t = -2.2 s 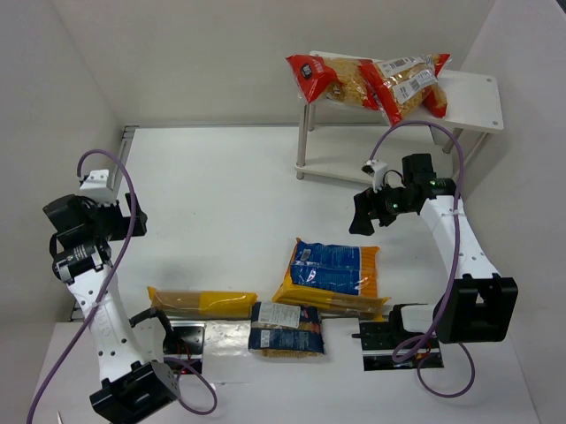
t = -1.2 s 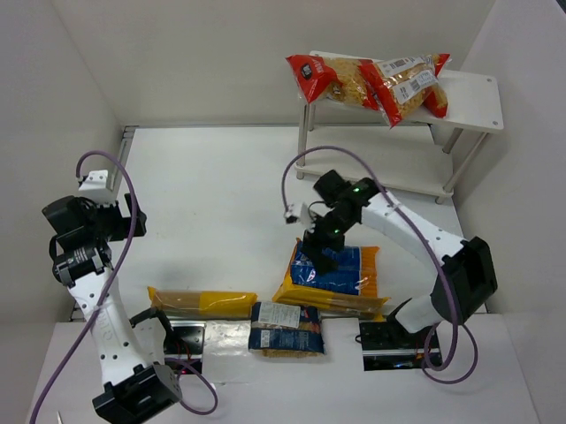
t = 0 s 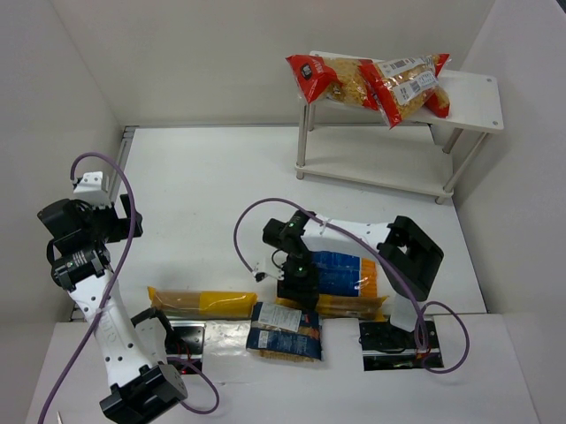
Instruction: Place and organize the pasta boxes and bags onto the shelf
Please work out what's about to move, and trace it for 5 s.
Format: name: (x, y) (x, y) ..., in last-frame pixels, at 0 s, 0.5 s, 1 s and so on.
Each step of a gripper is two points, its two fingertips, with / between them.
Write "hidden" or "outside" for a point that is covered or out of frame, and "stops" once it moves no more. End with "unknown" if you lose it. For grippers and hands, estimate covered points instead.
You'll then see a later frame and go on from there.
yellow spaghetti bag: (331, 304) (316, 292) (268, 259) (248, 246) (248, 246) (248, 246) (248, 246) (249, 244) (253, 238) (252, 226) (244, 221)
blue and orange pasta bag: (333, 274) (332, 271) (328, 264) (327, 260) (327, 260) (327, 260) (327, 260) (328, 259) (332, 258) (340, 254) (340, 253)
robot's left gripper: (104, 219)/(139, 215) (104, 219)/(139, 215) (103, 219)/(138, 215) (155, 212)/(182, 219) (205, 210)/(220, 230) (217, 207)/(218, 232) (226, 213)/(218, 237) (229, 213)/(218, 237) (224, 221)/(224, 222) (224, 225)/(225, 231) (216, 227)/(219, 232)
robot's right gripper: (311, 310)/(310, 292) (300, 290)/(300, 290) (229, 221)/(236, 200) (279, 209)/(291, 187) (312, 222)/(325, 201) (327, 220)/(342, 202) (331, 219)/(346, 202) (330, 219)/(346, 202) (330, 220)/(346, 203) (328, 222)/(343, 205) (324, 222)/(336, 203)

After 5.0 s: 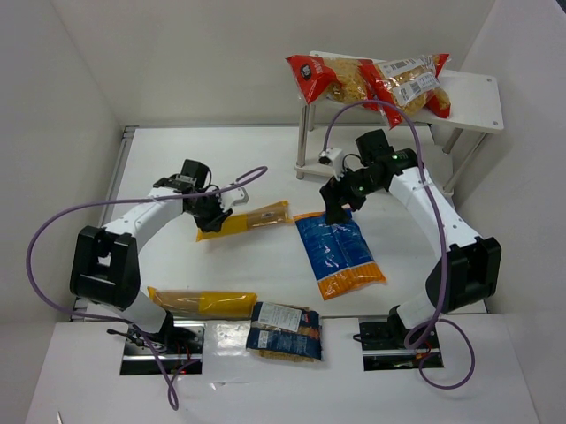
yellow spaghetti bag: (244, 221) (242, 223) (241, 223) (241, 224) (241, 225) (240, 224) (238, 223) (236, 221) (236, 220) (253, 221) (291, 220)
robot's left gripper: (217, 225)/(219, 230) (214, 230)/(218, 236) (190, 211)/(208, 227) (121, 211)/(153, 211) (107, 219)/(139, 215) stops
robot's right gripper: (326, 222)/(339, 204) (294, 236)/(302, 212) (286, 226)/(291, 201) (271, 220)/(271, 196) (262, 229)/(257, 206) (259, 231)/(254, 209) (253, 230)/(249, 207) (249, 230)/(245, 207) (238, 216)/(237, 208) (259, 233)/(260, 226) (294, 225)/(297, 218)

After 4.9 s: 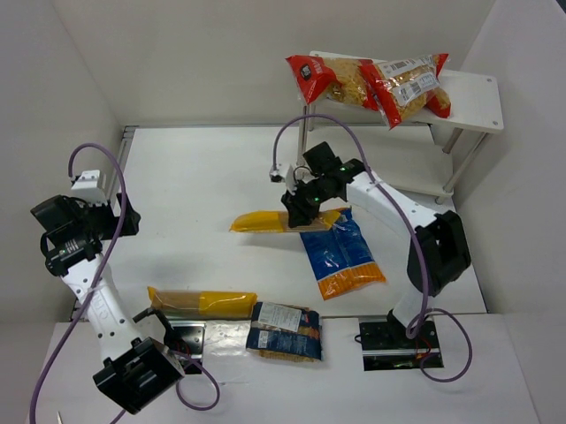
yellow spaghetti bag: (285, 222) (330, 210) (372, 205) (380, 199) (369, 195) (356, 190) (352, 181) (349, 169) (343, 161) (340, 156) (337, 157)
robot's right gripper: (289, 225)/(291, 218) (331, 215)/(337, 209) (368, 208)/(377, 204) (381, 199)/(391, 197) (369, 196)/(379, 194) (358, 192)/(367, 189) (350, 184)/(358, 181) (346, 173)/(354, 170) (339, 164)/(347, 161) (336, 160)/(343, 157) (331, 159)/(344, 154)

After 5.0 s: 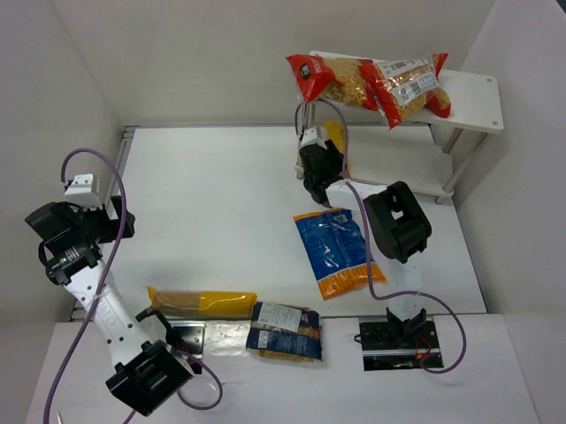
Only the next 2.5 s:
robot's right gripper: (332, 160)/(344, 155) (327, 155)/(345, 149) (322, 167)/(343, 159) (332, 191)/(355, 177) (366, 212)/(390, 201) (383, 209)/(409, 202)

